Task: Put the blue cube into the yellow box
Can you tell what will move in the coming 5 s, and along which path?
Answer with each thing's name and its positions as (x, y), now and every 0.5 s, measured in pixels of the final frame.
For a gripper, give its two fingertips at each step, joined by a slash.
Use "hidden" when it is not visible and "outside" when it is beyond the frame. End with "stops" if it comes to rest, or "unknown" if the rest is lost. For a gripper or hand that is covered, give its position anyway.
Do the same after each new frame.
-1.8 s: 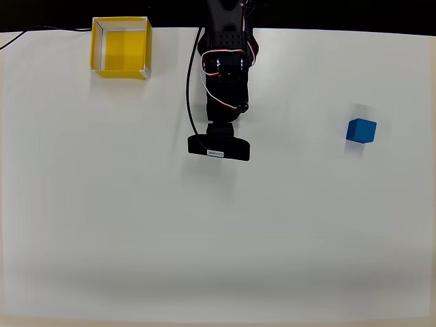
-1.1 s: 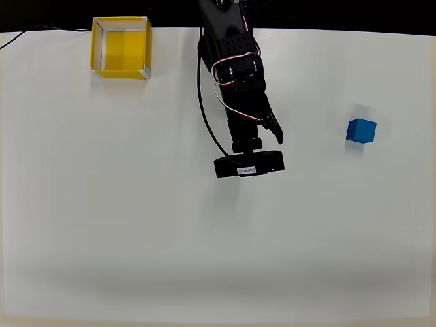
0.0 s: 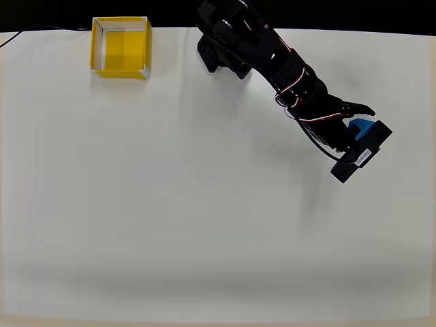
blue cube: (361, 131) (361, 131) (361, 131) (361, 131) (360, 132) (349, 157) (332, 198) (237, 238) (120, 202) (57, 124) (58, 56)
gripper: (351, 151)/(376, 122) (350, 149)/(372, 121) (349, 147)/(370, 119) (356, 150)/(375, 124) (361, 147)/(372, 131) (358, 155)/(367, 141) (329, 217)/(342, 206) (227, 263)/(247, 262) (108, 215)/(125, 227) (43, 117)/(49, 135) (57, 50)/(56, 69)

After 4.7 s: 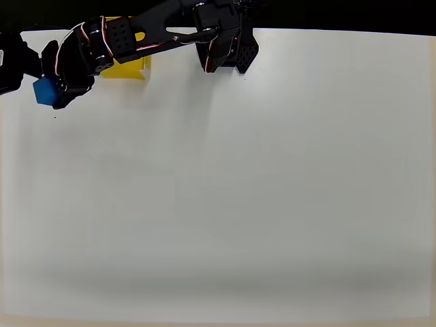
blue cube: (48, 91) (64, 32) (100, 28) (106, 36) (123, 45) (128, 49) (125, 44) (121, 41) (121, 47) (121, 53) (121, 57)
gripper: (48, 88)/(51, 106) (68, 27)/(65, 46) (104, 24)/(99, 42) (109, 32)/(105, 49) (129, 41)/(126, 57) (129, 41)/(124, 65) (123, 32)/(120, 50) (117, 29)/(115, 47) (123, 35)/(119, 60) (126, 33)/(124, 49) (121, 40)/(121, 40)

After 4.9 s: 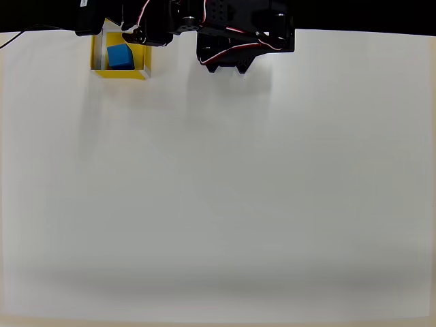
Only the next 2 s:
gripper: (122, 32)/(122, 32) (142, 113)/(142, 113) (210, 148)/(210, 148) (222, 137)/(222, 137) (219, 121)/(219, 121)

